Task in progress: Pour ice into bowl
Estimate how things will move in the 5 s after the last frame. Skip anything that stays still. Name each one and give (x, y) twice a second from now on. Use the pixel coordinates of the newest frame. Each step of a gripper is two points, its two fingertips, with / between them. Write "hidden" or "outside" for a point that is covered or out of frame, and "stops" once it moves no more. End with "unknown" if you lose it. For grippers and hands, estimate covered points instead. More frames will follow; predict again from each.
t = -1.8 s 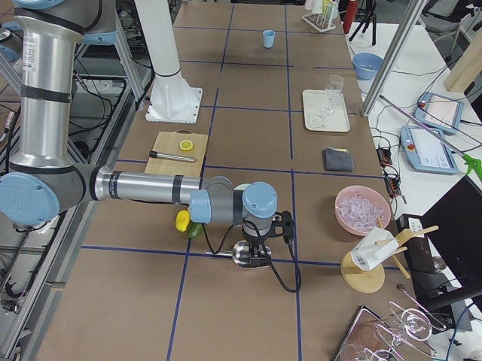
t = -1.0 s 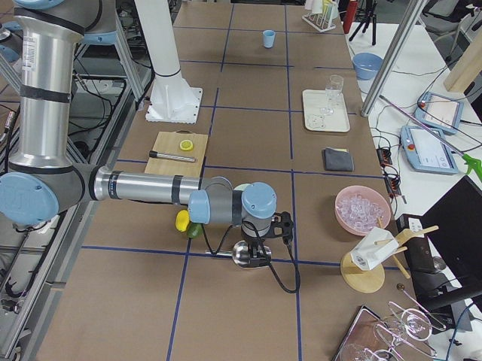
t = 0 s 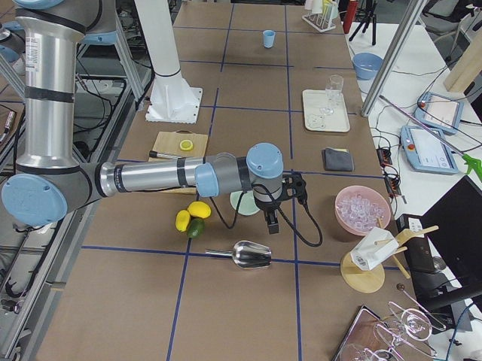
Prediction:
light green bowl: (246, 199) (246, 199) (246, 199) (247, 199) (248, 195) (249, 191) (255, 170) (265, 135) (264, 108) (262, 80) (261, 79)
robot's right gripper: (267, 204)/(272, 229) (262, 197)/(272, 220) (258, 189)/(265, 210) (252, 195)/(258, 215) (250, 203)/(253, 213) (253, 205)/(253, 207) (262, 188)/(263, 189) (274, 145)/(274, 145) (269, 110)/(269, 111) (263, 88)/(263, 88) (260, 85)/(260, 86)

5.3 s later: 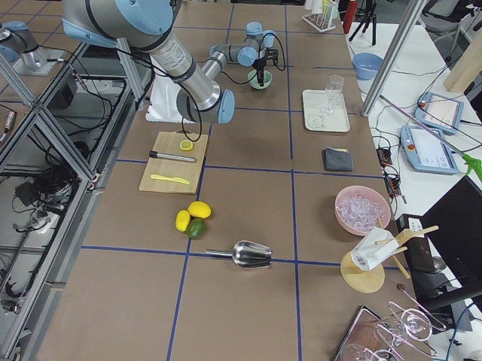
robot's left gripper: outside outside outside outside outside/(285, 1) (277, 9)/(273, 16) (262, 27)/(261, 34) (260, 34)/(259, 41) (263, 39)/(261, 46) (266, 39)/(263, 48) (271, 36)/(269, 45)
robot's right gripper: (262, 82)/(262, 86) (277, 80)/(280, 92) (289, 105)/(296, 120) (293, 161)/(304, 178) (275, 208)/(285, 231) (270, 216)/(280, 240) stops

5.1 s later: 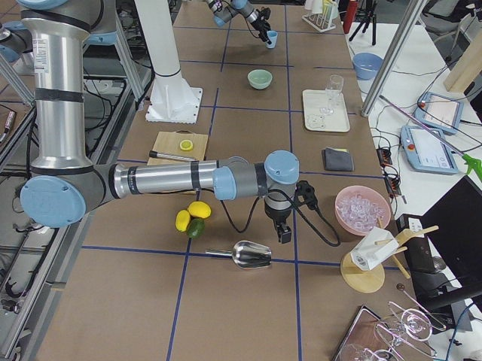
light blue cup: (271, 39) (273, 39) (274, 39) (275, 37) (277, 36) (281, 37) (285, 37) (284, 42) (280, 49) (277, 54) (275, 55)
robot's left gripper: (272, 37)/(269, 45) (273, 38)/(271, 46) (273, 40)/(272, 46) (274, 40)/(272, 46) (280, 35)/(275, 42) (288, 37)/(282, 44) (290, 35)/(285, 45) (289, 42)/(284, 53) (285, 46)/(280, 56) (278, 52)/(274, 61) (274, 55)/(271, 61)
robot's right gripper: (271, 216)/(281, 240) (271, 216)/(281, 240) (271, 216)/(281, 240) (272, 216)/(282, 239) (271, 217)/(281, 241) (268, 220)/(277, 244) (265, 223)/(274, 247) (264, 225)/(272, 250) (263, 227)/(270, 253) (263, 229)/(270, 255) (261, 232)/(268, 258)

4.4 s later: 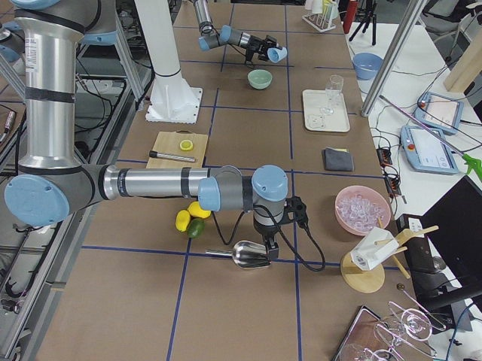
light blue cup: (277, 54) (275, 55) (273, 55) (272, 55) (271, 52) (270, 48) (269, 46) (270, 48) (270, 49) (270, 46) (269, 41)
robot's left gripper: (280, 51)/(276, 60) (275, 55)/(272, 61) (274, 55)/(271, 59) (273, 54)/(271, 56) (272, 52)/(271, 54) (272, 47)/(270, 51) (271, 43)/(269, 54) (270, 49)/(265, 60) (272, 50)/(266, 59) (275, 40)/(271, 48) (270, 40)/(269, 44)
robot's right gripper: (263, 229)/(270, 254) (262, 231)/(268, 257) (260, 233)/(266, 259) (260, 234)/(266, 260) (258, 235)/(264, 262) (258, 236)/(263, 262) (258, 235)/(263, 262) (258, 235)/(264, 262) (259, 234)/(264, 261) (260, 233)/(266, 259) (261, 232)/(267, 258)

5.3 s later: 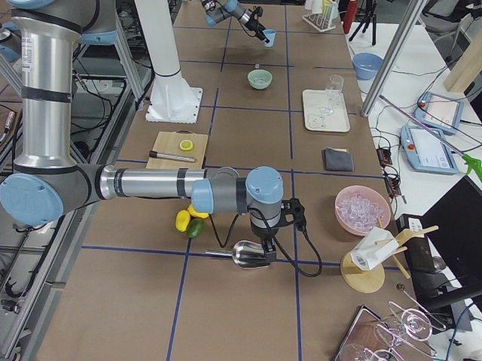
robot's left gripper: (268, 39)/(268, 44) (267, 37)/(266, 42) (266, 38)/(265, 44) (265, 39)/(264, 45) (265, 37)/(263, 45) (270, 31)/(266, 40) (280, 13)/(275, 23) outside/(276, 5) outside outside outside
robot's right gripper: (262, 231)/(269, 257) (263, 231)/(269, 257) (263, 231)/(269, 257) (262, 231)/(268, 258) (262, 231)/(268, 258) (262, 231)/(269, 257) (266, 227)/(273, 253) (271, 204)/(281, 228) (278, 168)/(290, 188) (285, 122)/(296, 140) (272, 88)/(279, 103)

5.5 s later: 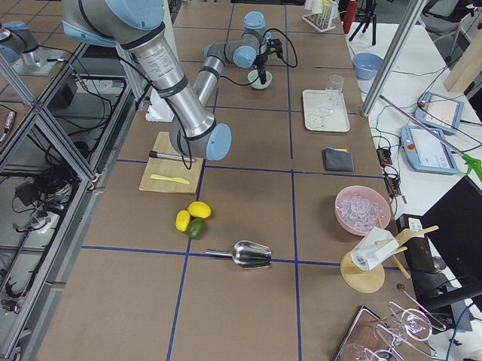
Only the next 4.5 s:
light green bowl: (260, 79) (260, 79) (260, 79) (260, 79) (258, 76) (265, 72) (271, 89) (268, 127) (257, 167) (252, 187)
robot's right gripper: (260, 70)/(263, 84) (259, 70)/(261, 81) (258, 79)/(260, 89) (257, 84)/(258, 90) (259, 84)/(259, 84) (267, 76)/(268, 76) (274, 95)/(274, 96) (274, 142)/(275, 142) (260, 183)/(261, 184) (256, 208)/(256, 209)

